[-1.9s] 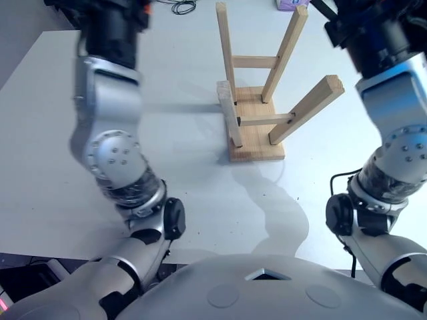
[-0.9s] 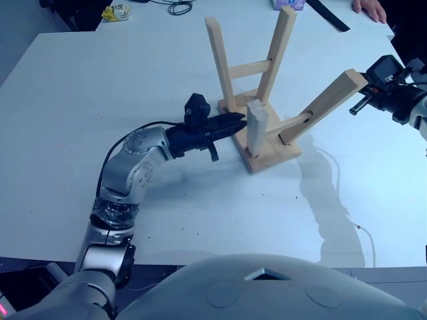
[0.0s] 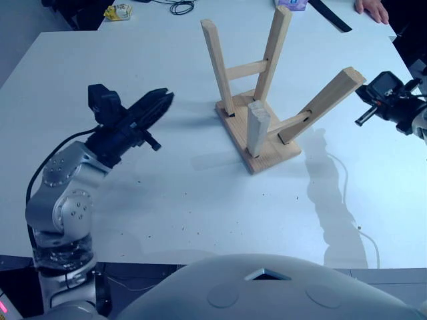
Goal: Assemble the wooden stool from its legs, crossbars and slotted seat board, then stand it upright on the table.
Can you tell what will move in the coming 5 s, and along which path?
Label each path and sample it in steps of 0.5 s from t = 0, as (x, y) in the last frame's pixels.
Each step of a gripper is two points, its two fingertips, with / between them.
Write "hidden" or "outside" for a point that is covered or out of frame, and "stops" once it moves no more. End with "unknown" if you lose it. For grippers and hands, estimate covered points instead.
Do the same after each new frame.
wooden stool: (267, 101) (266, 101) (265, 100) (263, 97) (261, 96) (265, 117) (258, 117) (255, 115) (251, 119) (244, 128) (239, 135)
left gripper: (167, 89)/(174, 93) (131, 77)/(138, 79) (138, 82)/(145, 83) (137, 85)/(143, 86) (135, 83)/(141, 85) (136, 87)/(143, 89) (150, 104)/(155, 105) (181, 132)/(184, 134) (191, 148)/(194, 150) (177, 155)/(180, 158) (141, 146)/(144, 148)
right gripper: (351, 87)/(350, 91) (302, 139)/(302, 141) (262, 158)/(261, 161) (258, 147)/(258, 150) (250, 157)/(250, 160) (294, 160)/(294, 163) (310, 143)/(310, 146) (307, 152)/(307, 155) (297, 159)/(297, 161) (298, 168)/(298, 170) (306, 177)/(306, 179)

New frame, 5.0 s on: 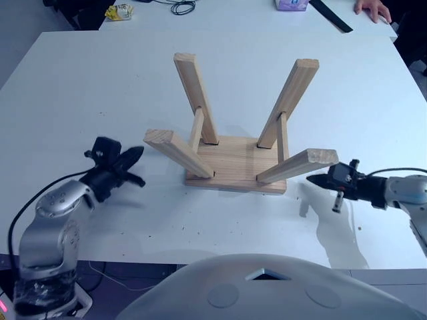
wooden stool: (239, 135) (239, 135) (237, 135) (238, 137) (240, 141) (239, 142) (236, 138) (235, 125) (236, 128) stops
left gripper: (141, 146)/(144, 148) (168, 167)/(170, 169) (178, 171)/(180, 174) (183, 177)/(184, 181) (184, 183)/(186, 187) (182, 191)/(183, 195) (176, 191)/(177, 196) (167, 163)/(168, 167) (168, 154)/(170, 159) (173, 164)/(179, 173) (177, 159)/(185, 176)
right gripper: (306, 177)/(306, 179) (294, 183)/(294, 185) (286, 180)/(286, 183) (286, 183)/(286, 187) (288, 188)/(288, 191) (293, 190)/(293, 194) (298, 187)/(298, 191) (297, 169)/(297, 173) (299, 160)/(298, 166) (302, 166)/(296, 179) (297, 162)/(286, 184)

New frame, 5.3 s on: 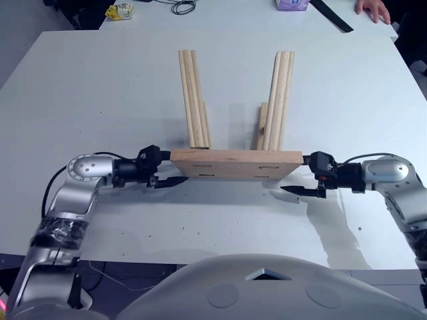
wooden stool: (236, 131) (237, 132) (238, 133) (235, 111) (229, 72) (228, 45) (242, 60) (241, 69) (236, 71) stops
left gripper: (180, 155)/(188, 178) (183, 161)/(189, 179) (186, 166)/(190, 180) (175, 142)/(179, 155) (156, 97)/(160, 112) (136, 51)/(143, 70) (124, 69)/(131, 86) (101, 71)/(109, 86) (78, 77)/(85, 91) (79, 81)/(89, 91) (94, 77)/(107, 80)
right gripper: (294, 159)/(280, 187) (291, 163)/(278, 186) (288, 167)/(276, 184) (291, 135)/(284, 153) (299, 80)/(297, 102) (309, 32)/(306, 63) (317, 46)/(311, 74) (313, 52)/(308, 79) (314, 42)/(311, 69) (324, 34)/(317, 56) (334, 33)/(319, 43)

